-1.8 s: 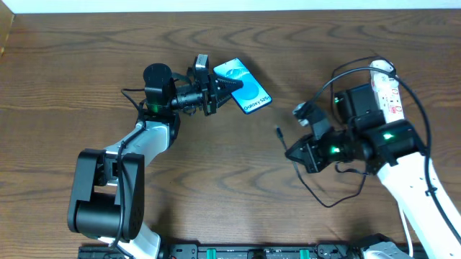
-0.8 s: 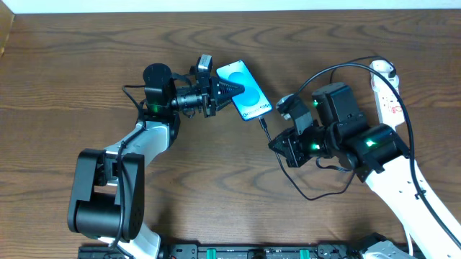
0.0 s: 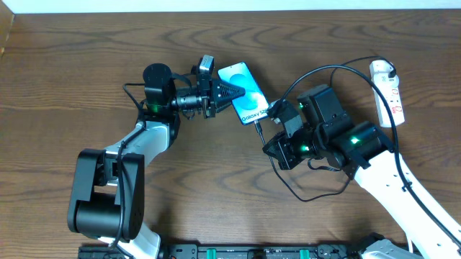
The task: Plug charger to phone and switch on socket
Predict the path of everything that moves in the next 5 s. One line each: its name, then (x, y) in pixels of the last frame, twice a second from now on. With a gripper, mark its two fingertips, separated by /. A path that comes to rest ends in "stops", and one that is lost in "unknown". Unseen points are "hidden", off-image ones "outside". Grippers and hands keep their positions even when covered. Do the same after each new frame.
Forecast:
right gripper: (264, 151)/(263, 148) (265, 154)/(264, 151) (265, 154)/(264, 151) (265, 154)/(264, 151) (264, 152)/(263, 149) (261, 148)/(261, 145) (259, 143)/(259, 140) (258, 137)/(258, 134) (258, 132)/(258, 129) (259, 136)/(260, 132) (260, 141)/(263, 138)

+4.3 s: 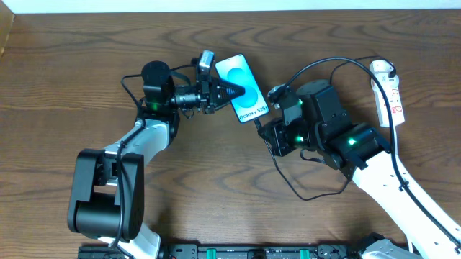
blue-screen smartphone: (242, 88) (245, 89) (247, 89) (244, 87) (247, 89) (258, 84) (274, 80) (275, 99) (273, 114) (279, 116) (285, 118)
black charging cable: (326, 132) (327, 133) (327, 134) (327, 132) (327, 133) (329, 133) (336, 132) (336, 138) (336, 142) (338, 143) (340, 143)
left gripper: (245, 90)/(241, 93) (248, 92)/(244, 94) (250, 92)/(247, 95) (249, 89)/(245, 92) (253, 93)/(249, 95) (261, 89)/(257, 92) (278, 84)/(275, 87) (278, 103)/(275, 105) (276, 117)/(273, 118) (281, 119)/(279, 120) (287, 121)/(284, 122)
right gripper: (259, 133)/(259, 130) (259, 139)/(262, 136) (260, 142)/(264, 138) (259, 132)/(263, 129) (255, 130)/(261, 127) (294, 140)/(332, 134) (334, 144)/(386, 137) (352, 142)/(406, 137) (348, 136)/(402, 132) (338, 129)/(390, 126) (328, 122)/(379, 119)

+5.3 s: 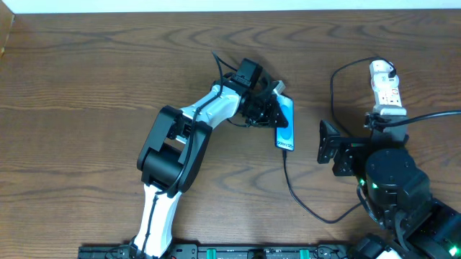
left gripper: (288, 124)/(285, 124) (289, 123)/(285, 123) (290, 122)/(286, 122) (285, 117)/(280, 113) (263, 105)/(257, 96) (199, 103)/(195, 86) (167, 158)/(168, 132) (166, 191)/(160, 160) (166, 196)/(159, 165) (166, 199)/(159, 167) (164, 206)/(156, 169)
right gripper: (322, 121)/(372, 116) (318, 119)/(366, 113) (315, 117)/(362, 112) (314, 121)/(360, 113) (312, 124)/(356, 115) (297, 129)/(326, 114) (269, 144)/(269, 117) (271, 148)/(269, 123) (321, 134)/(322, 121) (372, 116)/(375, 112) (408, 100)/(411, 97)

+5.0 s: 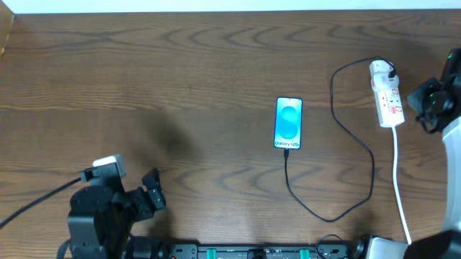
left gripper: (164, 206)/(156, 169) (156, 202)/(135, 180) (145, 179)/(102, 193) (145, 179)/(102, 193) (145, 179)/(102, 193) (145, 179)/(102, 193) (145, 179)/(102, 193) (145, 180)/(102, 193) (143, 187)/(96, 201) (142, 190)/(96, 204) (140, 200)/(95, 212)
right gripper: (408, 100)/(411, 97) (405, 85)/(407, 82) (393, 80)/(395, 78) (388, 79)/(390, 77) (388, 78)/(389, 76) (386, 79)/(388, 77) (381, 82)/(383, 80) (374, 88)/(375, 86) (411, 70)/(413, 67) outside outside

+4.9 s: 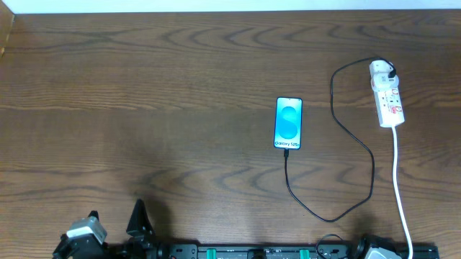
left gripper: (140, 199)/(94, 211) (143, 204)/(98, 217) (141, 178)/(97, 189) (149, 144)/(107, 153) (157, 139)/(119, 146) (163, 140)/(126, 146) (164, 141)/(127, 147) (163, 141)/(127, 147) (163, 141)/(126, 147) (164, 142)/(126, 146) (166, 143)/(125, 145)
right gripper: outside (457, 95)/(456, 83) (458, 118)/(455, 101) (460, 141)/(457, 123) (458, 158)/(456, 137) (457, 160)/(455, 140) (457, 166)/(455, 145) (457, 175)/(455, 154) (456, 184)/(455, 162) outside outside

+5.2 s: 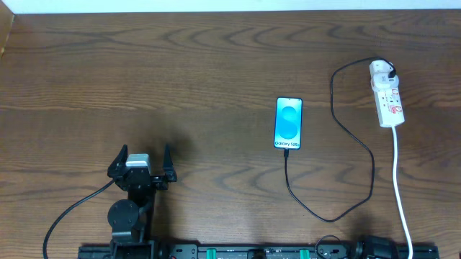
right gripper: outside outside outside outside outside (389, 225)/(416, 186) (370, 173)/(408, 154) (350, 140)/(392, 137) (339, 143)/(377, 142) stops

